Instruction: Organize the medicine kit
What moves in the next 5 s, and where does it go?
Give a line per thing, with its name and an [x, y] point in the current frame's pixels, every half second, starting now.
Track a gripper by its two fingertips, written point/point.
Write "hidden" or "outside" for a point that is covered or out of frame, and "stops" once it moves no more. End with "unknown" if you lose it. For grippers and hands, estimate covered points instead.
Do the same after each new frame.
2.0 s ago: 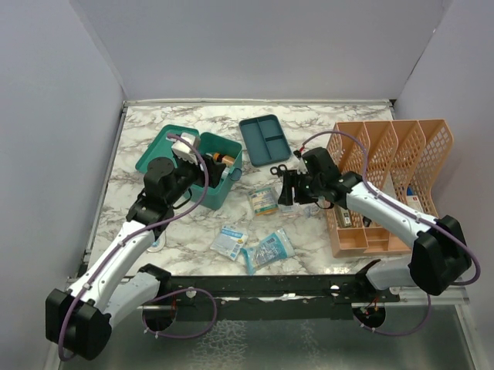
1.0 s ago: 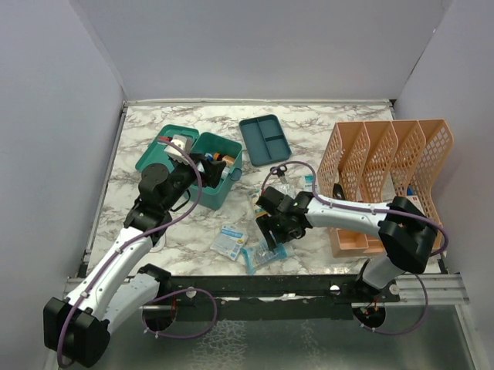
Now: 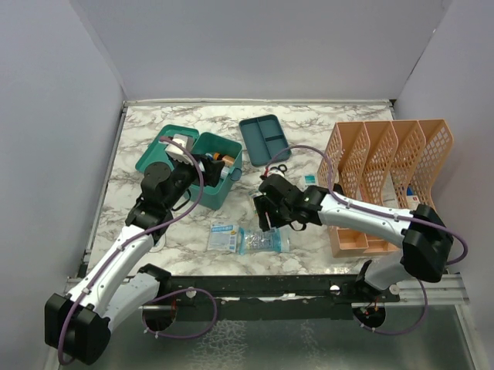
blue-edged zip bag: [264, 241] [264, 241] [264, 240] [264, 237] [264, 236] [259, 228] [249, 209] [225, 181] [216, 179] [206, 178] [204, 180]
robot's left gripper: [201, 154]/[223, 161] [184, 151]/[208, 154] [170, 154]/[195, 153] [168, 154]/[194, 152] [168, 154]/[194, 152] [169, 154]/[194, 153] [163, 157]/[188, 153] [139, 132]/[166, 124] [126, 130]/[155, 120] [127, 131]/[157, 122] [132, 131]/[162, 123]
robot's right gripper: [261, 225]/[278, 219] [259, 243]/[263, 227] [263, 241]/[264, 232] [262, 232]/[262, 231] [259, 237]/[263, 220] [259, 230]/[259, 229] [253, 211]/[253, 211] [209, 157]/[210, 156] [198, 168]/[198, 167] [201, 174]/[202, 174] [202, 185]/[203, 184]

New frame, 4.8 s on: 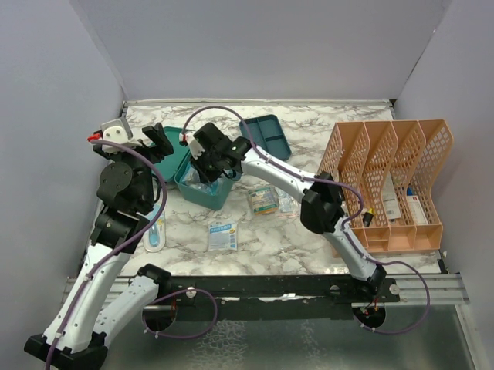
robot's left gripper: [129, 132]/[159, 123] [133, 131]/[164, 124] [147, 131]/[176, 126] [179, 160]/[201, 155] [193, 177]/[211, 173] [186, 180]/[201, 177] [193, 173]/[201, 173] [199, 175]/[206, 175] [201, 189]/[207, 189] [201, 191]/[207, 192] [196, 168]/[208, 168]
robot's right gripper: [202, 182]/[202, 181] [202, 191]/[206, 186] [195, 175]/[204, 168] [229, 157]/[240, 154] [235, 160]/[246, 157] [245, 161]/[255, 159] [252, 169]/[262, 168] [264, 172]/[276, 171] [267, 184]/[280, 181] [266, 187]/[279, 184] [267, 199]/[278, 195]

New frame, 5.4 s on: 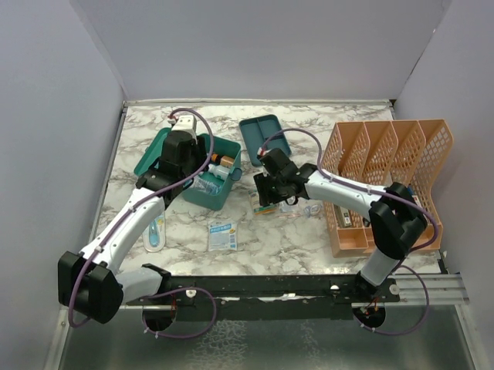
orange and green bandage packet: [263, 200] [265, 201] [266, 198] [265, 179] [229, 169] [197, 165] [203, 180] [205, 184] stops
robot's left gripper: [191, 156]/[205, 156] [180, 143]/[197, 141] [179, 146]/[197, 144] [174, 145]/[193, 142] [159, 144]/[178, 139] [141, 130]/[162, 124] [145, 130]/[166, 125] [147, 131]/[169, 126] [175, 147]/[196, 146] [206, 166]/[211, 167] [210, 190]/[214, 190]
robot's right gripper: [262, 203]/[272, 199] [259, 205]/[269, 201] [265, 199]/[266, 198] [265, 178]/[266, 178] [227, 140]/[229, 139] [201, 169]/[202, 168] [204, 178]/[205, 176] [199, 178]/[203, 173] [219, 167]/[225, 163] [241, 170]/[248, 169] [246, 175]/[253, 174]

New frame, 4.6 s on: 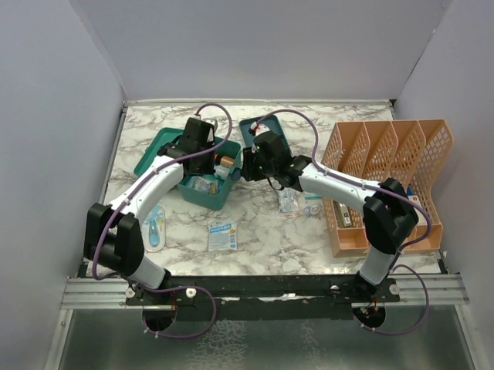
green medicine box with lid: [191, 167] [191, 167] [191, 167] [192, 168] [194, 170] [200, 172] [208, 171] stops
orange and green bandage packet: [205, 186] [205, 187] [203, 187] [203, 187] [206, 189] [206, 191] [199, 192] [191, 187] stops
robot's left gripper: [208, 169]/[212, 169] [209, 192]/[213, 192] [202, 187]/[211, 189] [188, 178]/[204, 178] [174, 189]/[194, 182] [178, 186]/[182, 185] [175, 176]/[178, 175] [172, 162]/[183, 160] [181, 155]/[189, 154] [191, 179]/[192, 179] [199, 184]/[203, 184]
robot's right gripper: [242, 172]/[249, 171] [247, 176]/[253, 175] [250, 166]/[259, 165] [231, 141]/[241, 139] [236, 148]/[240, 146] [244, 159]/[246, 159] [243, 166]/[246, 166] [234, 184]/[242, 183] [241, 181]/[250, 180] [252, 185]/[260, 185] [255, 188]/[263, 188]

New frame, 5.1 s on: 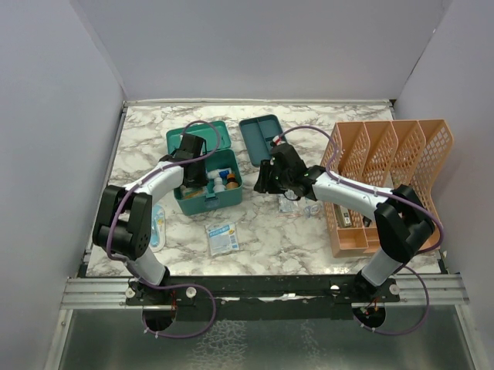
white packet with blue label: [222, 239] [222, 239] [222, 239] [223, 239] [225, 239] [224, 238] [225, 238] [218, 235] [201, 190] [189, 170] [189, 178]
robot's left gripper: [199, 184]/[204, 184] [186, 162]/[201, 161] [159, 145]/[179, 142] [151, 139]/[171, 135] [148, 139]/[168, 135] [148, 139]/[168, 135] [148, 140]/[168, 135] [147, 134]/[168, 129] [133, 143]/[152, 134] [135, 144]/[156, 134] [139, 147]/[159, 138]
robot's right gripper: [256, 188]/[264, 188] [259, 206]/[270, 202] [228, 242]/[234, 230] [217, 239]/[223, 230] [222, 234]/[223, 233] [228, 237]/[239, 230] [232, 235]/[233, 234] [230, 234]/[231, 234] [211, 178]/[212, 178] [201, 178]/[202, 177] [199, 180]/[200, 179]

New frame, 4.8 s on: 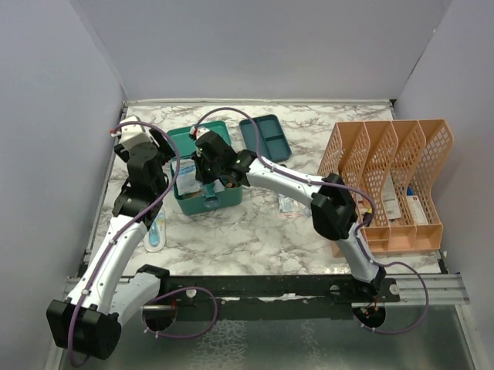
small clear bag of wipes: [287, 200] [287, 200] [287, 200] [287, 200] [287, 200] [287, 200] [286, 201] [283, 202] [279, 204] [277, 204] [269, 186]
robot's left gripper: [139, 147]/[159, 138] [141, 147]/[161, 138] [147, 149]/[167, 141] [168, 150]/[188, 146] [177, 142]/[198, 142] stops
robot's right gripper: [197, 178]/[198, 177] [200, 183]/[201, 182] [201, 182]/[208, 180] [226, 157]/[234, 155] [273, 170]/[282, 170] [286, 188]/[294, 187] [292, 194]/[299, 194] [283, 197]/[288, 198] [282, 197]/[289, 197] [280, 197]/[281, 197] [272, 176]/[273, 176]

